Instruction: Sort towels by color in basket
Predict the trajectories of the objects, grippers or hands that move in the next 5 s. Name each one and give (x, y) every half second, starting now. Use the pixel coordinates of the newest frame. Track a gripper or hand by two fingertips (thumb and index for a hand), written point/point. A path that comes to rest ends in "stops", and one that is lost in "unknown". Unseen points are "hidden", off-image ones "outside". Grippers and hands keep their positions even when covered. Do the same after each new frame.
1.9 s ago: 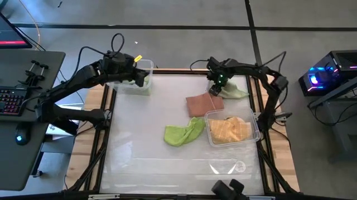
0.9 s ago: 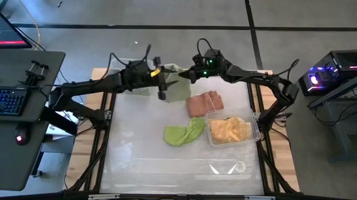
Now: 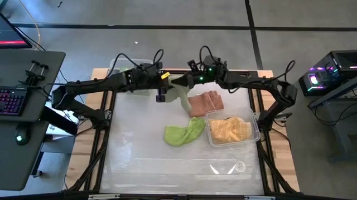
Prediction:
pale green towel: (178, 92) (160, 87) (143, 82) (135, 78) (134, 74) stops
robot's left gripper: (174, 78)/(174, 85) (158, 84)/(159, 84) (127, 63)/(127, 63) (134, 69)/(135, 71) (129, 64)/(133, 68) (126, 65)/(130, 67) (129, 60)/(130, 61) (125, 64)/(129, 70) (130, 75)/(133, 77) (126, 69)/(127, 70) (129, 79)/(130, 80)
robot's right gripper: (172, 82)/(172, 81) (176, 71)/(177, 70) (183, 66)/(183, 65) (183, 71)/(184, 71) (180, 79)/(181, 78) stops

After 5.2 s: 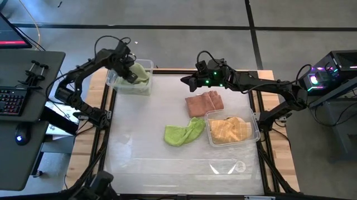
reddish brown towel: (205, 104) (205, 104) (205, 104) (205, 104) (205, 104) (204, 104) (203, 102) (203, 95) (214, 99) (227, 122) (229, 130)
robot's left gripper: (129, 77)/(129, 78) (128, 68)/(129, 69) (132, 65)/(133, 66) (131, 69)/(131, 69) (129, 58)/(129, 58) (137, 65)/(137, 65) (140, 72)/(140, 72) (144, 79)/(144, 79) (146, 83)/(146, 83) (147, 79)/(147, 79) (152, 75)/(152, 75)
robot's right gripper: (181, 80)/(182, 79) (181, 81)/(182, 80) (181, 82)/(182, 81) (181, 83)/(183, 82) (194, 93)/(196, 92) (206, 101)/(213, 97) (206, 105)/(209, 103) (203, 87)/(204, 87) (222, 93)/(223, 92) (236, 124)/(236, 124) (233, 133)/(235, 130)

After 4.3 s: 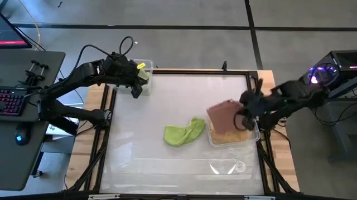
reddish brown towel: (226, 117) (228, 131) stops
lime green towel: (185, 133) (185, 133) (185, 133) (185, 133) (185, 133) (185, 133) (185, 132) (185, 132) (175, 117) (133, 68) (130, 72)
robot's left gripper: (147, 82)/(147, 82) (150, 76)/(150, 76) (155, 76)/(155, 76) (160, 82)/(160, 82) (164, 92)/(164, 92) (170, 107)/(170, 107) (191, 131)/(191, 134) (188, 134)/(187, 137) (179, 116)/(179, 116) (130, 65)/(130, 65) (123, 67)/(124, 67)
robot's right gripper: (238, 112)/(238, 111) (231, 131)/(232, 130) (236, 127)/(240, 121) (224, 128)/(226, 126) (225, 130)/(225, 129) (224, 121)/(225, 120) (214, 99)/(216, 97) (215, 97)/(216, 96) (214, 95)/(216, 94) (209, 94)/(211, 93) (205, 90)/(206, 89)

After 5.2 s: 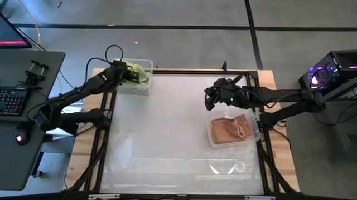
robot's left gripper: (128, 70)/(130, 71) (126, 62)/(132, 63) (128, 77)/(132, 78) (129, 65)/(133, 65) (124, 66)/(128, 66) (126, 74)/(129, 75) (125, 65)/(128, 66) (125, 64)/(129, 65) stops
robot's right gripper: (205, 90)/(206, 89) (205, 90)/(206, 89) (205, 90)/(206, 89) (205, 90)/(206, 89) (206, 89)/(207, 88) (206, 91)/(208, 89) (227, 104)/(227, 102) (241, 112)/(241, 110) (239, 117)/(238, 115) (231, 119)/(231, 117) (229, 121)/(229, 119)

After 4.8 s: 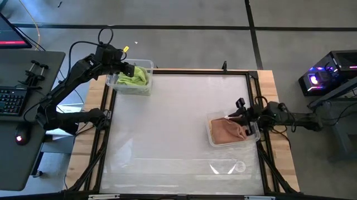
robot's left gripper: (128, 65)/(132, 66) (128, 65)/(132, 66) (131, 62)/(135, 64) (146, 60)/(149, 63) (147, 61)/(149, 64) (143, 83)/(143, 86) (122, 94)/(120, 98) (133, 102)/(132, 106) (141, 111)/(140, 115) stops

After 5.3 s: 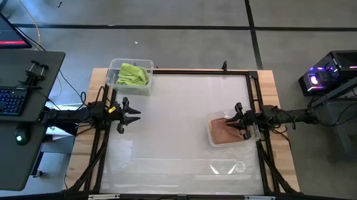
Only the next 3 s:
human hand: outside outside outside (4, 160)/(13, 153) (12, 136)/(22, 127) stops

